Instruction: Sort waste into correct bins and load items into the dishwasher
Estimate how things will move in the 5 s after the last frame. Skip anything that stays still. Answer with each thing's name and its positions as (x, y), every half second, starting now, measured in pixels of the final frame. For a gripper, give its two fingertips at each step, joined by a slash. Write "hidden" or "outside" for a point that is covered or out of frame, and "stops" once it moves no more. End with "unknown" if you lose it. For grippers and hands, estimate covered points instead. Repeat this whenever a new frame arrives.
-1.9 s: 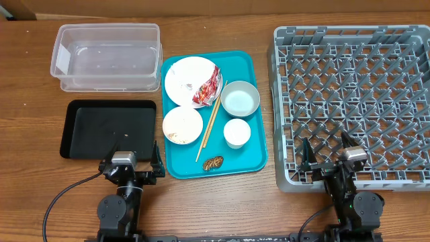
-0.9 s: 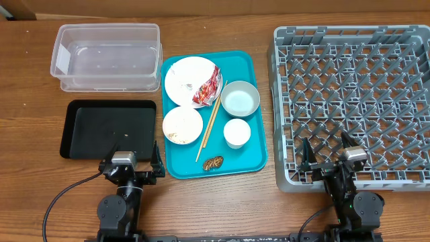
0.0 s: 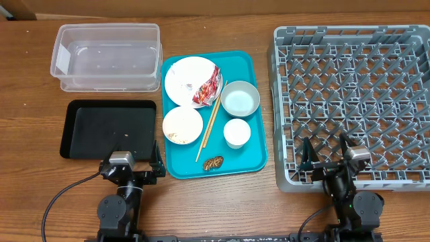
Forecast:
crumpled white napkin: (181, 83) (181, 83) (181, 83) (181, 83) (181, 83) hidden hidden hidden hidden hidden (138, 69)
robot's left gripper: (121, 143)/(156, 142) (119, 135)/(154, 132) (118, 121)/(155, 117) (136, 82)/(172, 81) (163, 72)/(195, 72) (170, 86)/(197, 85) (185, 87)/(188, 87) (180, 52)/(181, 52) (131, 48)/(131, 48) (130, 52)/(150, 48) (194, 75)/(216, 79)
robot's right gripper: (306, 138)/(340, 133) (323, 130)/(360, 131) (321, 119)/(358, 124) (314, 122)/(350, 127) (313, 123)/(349, 128) (313, 124)/(349, 129) stops

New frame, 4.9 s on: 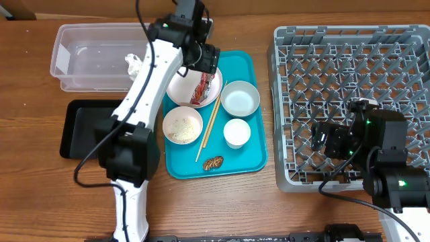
red wrapper: (202, 85) (198, 82) (118, 59) (113, 69) hidden hidden (113, 69) stops
pink bowl: (183, 125) (183, 125) (183, 125) (183, 125) (183, 125) (183, 125) (183, 125) (183, 125) (183, 125) (181, 124) (164, 122)
white rice: (182, 129) (182, 129) (182, 129) (182, 129) (182, 129) (182, 129) (182, 129) (182, 129) (182, 129) (180, 128) (161, 130)
robot's left gripper: (192, 63)/(215, 67) (200, 84)/(200, 84) (119, 48)/(120, 48) (105, 44)/(130, 39) (119, 87)/(147, 82) (156, 109)/(183, 108) (186, 127)/(207, 129) (195, 127)/(208, 129) (200, 129)/(203, 130) (199, 129)/(199, 129) (175, 116)/(175, 116)

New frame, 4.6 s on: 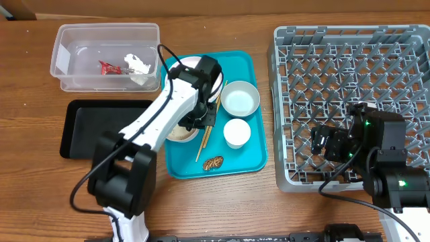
pink bowl: (181, 124) (160, 122) (139, 120) (125, 115) (122, 109) (121, 108) (120, 106) (130, 111) (148, 114) (164, 118) (181, 122)
white rice: (180, 128) (156, 131) (133, 133) (119, 136) stops
robot's left gripper: (199, 126)/(199, 126) (169, 113)/(169, 113) (141, 115)/(141, 115) (124, 111)/(124, 111) (122, 108)/(122, 108) (121, 107)/(121, 107) (119, 103)/(119, 103) (120, 104)/(120, 104) (167, 115)/(167, 115) (209, 133)/(209, 134) (193, 127)/(210, 136)

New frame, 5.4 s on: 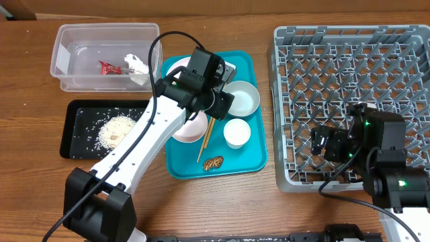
white cup: (236, 133) (235, 134) (233, 136) (232, 89) (243, 89) (259, 94) (267, 95) (267, 94) (267, 93) (276, 105) (365, 100)
robot's left gripper: (212, 97)/(229, 106) (219, 122)/(232, 127) (223, 129)/(223, 129) (218, 87)/(218, 86) (233, 87)/(233, 87) (248, 90)/(248, 90) (254, 92)/(255, 92) (254, 92)/(255, 92) (253, 92)/(255, 91) (216, 101)/(228, 96) (163, 100)/(183, 97)
robot's right gripper: (312, 132)/(348, 137) (312, 132)/(348, 137) (312, 132)/(348, 137) (322, 104)/(358, 114) (266, 107)/(275, 94) (267, 112)/(268, 96) (267, 109)/(269, 97) (267, 106)/(269, 94) (267, 104)/(269, 93) (274, 110)/(286, 111) (364, 101)/(385, 113)

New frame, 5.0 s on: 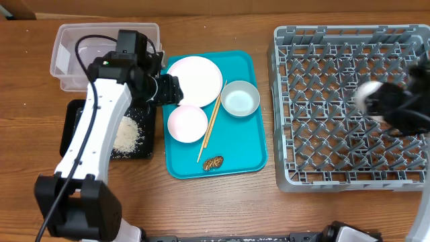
white cup: (372, 99) (402, 133) (401, 142) (396, 146) hidden hidden (398, 147) stops
grey bowl: (241, 99) (241, 99) (241, 99) (241, 99) (241, 99) (241, 99) (240, 99) (239, 100) (237, 103) (235, 104) (284, 63)
robot's left gripper: (162, 99)/(182, 96) (158, 101)/(179, 98) (158, 101)/(179, 98) (157, 102)/(179, 99) (156, 105)/(178, 102) stops
robot's right gripper: (371, 102)/(393, 115) (407, 130)/(427, 148) (400, 132)/(419, 149) (390, 125)/(417, 152) (365, 90)/(389, 110) (256, 82)/(283, 80) (243, 96)/(267, 95) (242, 110)/(258, 108) (251, 111)/(256, 111) (254, 107)/(254, 107) (299, 62)/(300, 62)

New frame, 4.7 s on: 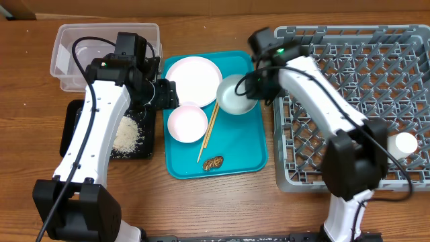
grey bowl: (237, 95) (316, 42) hidden hidden hidden hidden hidden hidden hidden (425, 65) hidden
robot's right gripper: (258, 95)/(258, 95) (348, 46)/(348, 46) outside outside outside outside outside outside outside (406, 87)/(414, 89) (376, 86)/(391, 91)

